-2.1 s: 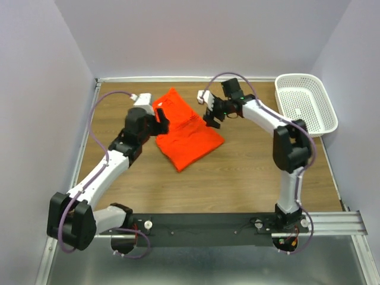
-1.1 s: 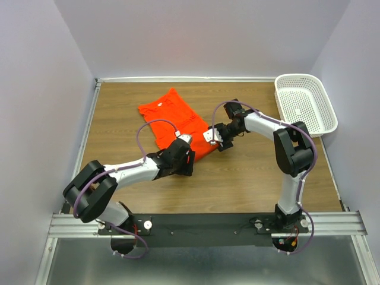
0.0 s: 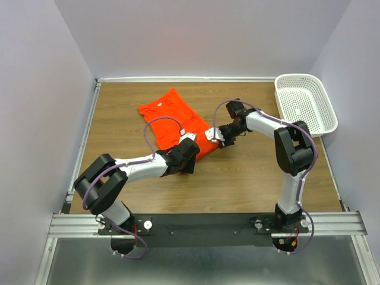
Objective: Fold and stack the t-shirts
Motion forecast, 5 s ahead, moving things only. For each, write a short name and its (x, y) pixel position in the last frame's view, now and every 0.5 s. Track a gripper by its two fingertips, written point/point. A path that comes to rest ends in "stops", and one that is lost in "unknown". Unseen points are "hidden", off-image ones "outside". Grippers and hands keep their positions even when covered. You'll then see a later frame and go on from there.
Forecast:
orange t-shirt: (180, 128) (180, 128) (179, 127) (178, 126) (175, 123) (174, 120) (170, 119) (168, 118) (167, 116) stops
robot's left gripper: (182, 165)/(192, 168) (185, 165)/(191, 166) (188, 163)/(188, 163) (191, 161)/(191, 161) (176, 143)/(176, 143) (161, 125)/(161, 125) (146, 114)/(146, 114) (142, 116)/(142, 116) (140, 115)/(140, 115) (142, 112)/(142, 112) (144, 109)/(144, 109)
robot's right gripper: (219, 147)/(215, 139) (217, 142)/(217, 142) (217, 141)/(217, 141) (216, 133)/(216, 133) (209, 110)/(209, 110) (188, 102)/(188, 102) (174, 93)/(174, 93) (172, 93)/(172, 93) (171, 93)/(171, 93) (173, 90)/(173, 90) (175, 92)/(175, 92)

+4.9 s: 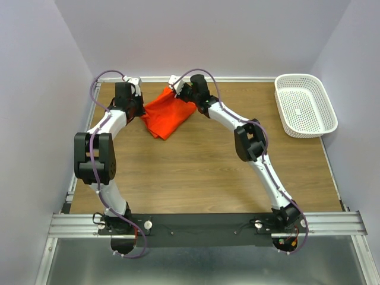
robot's left gripper: (144, 110)/(144, 110) (145, 106)/(145, 106) (127, 89)/(138, 88) (145, 108)/(151, 107) (147, 105)/(152, 103) (136, 103)/(141, 101) (132, 107)/(139, 103) (150, 129)/(157, 123) (152, 129)/(160, 123) (156, 128)/(163, 122) (159, 124)/(159, 124)
robot's right gripper: (174, 92)/(174, 92) (176, 90)/(176, 90) (176, 84)/(187, 72) (183, 99)/(187, 92) (187, 120)/(191, 114) (192, 123)/(195, 118) (208, 121)/(213, 112) (216, 137)/(222, 127) (216, 140)/(222, 129) (218, 139)/(223, 129) (221, 137)/(226, 126)

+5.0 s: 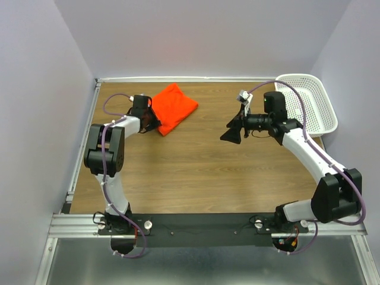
orange t-shirt: (168, 110) (132, 115) (126, 114) (121, 114) (116, 113) stops
robot's left gripper: (159, 124)/(159, 124) (110, 121)/(110, 121) (96, 121)/(98, 121) (88, 103)/(93, 101) (129, 89)/(129, 89) (136, 87)/(136, 87) (140, 91)/(140, 91) (148, 94)/(148, 94) (155, 94)/(155, 94) (159, 96)/(159, 96) (158, 87)/(158, 87)
robot's right gripper: (221, 137)/(226, 126) (224, 136)/(229, 124) (225, 135)/(230, 123) (225, 137)/(229, 125) (225, 138)/(229, 126) (225, 138)/(229, 126) (227, 138)/(231, 126) (228, 137)/(232, 125) (230, 136)/(234, 125) (231, 136)/(235, 125) (234, 134)/(240, 122)

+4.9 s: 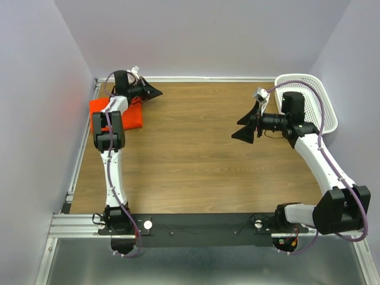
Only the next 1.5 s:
robot's left gripper: (161, 92)/(161, 92) (118, 77)/(138, 78) (114, 111)/(136, 114) (112, 118)/(134, 121)
robot's right gripper: (232, 135)/(237, 123) (247, 129)/(263, 118) (272, 115)/(295, 117) (276, 119)/(299, 120)

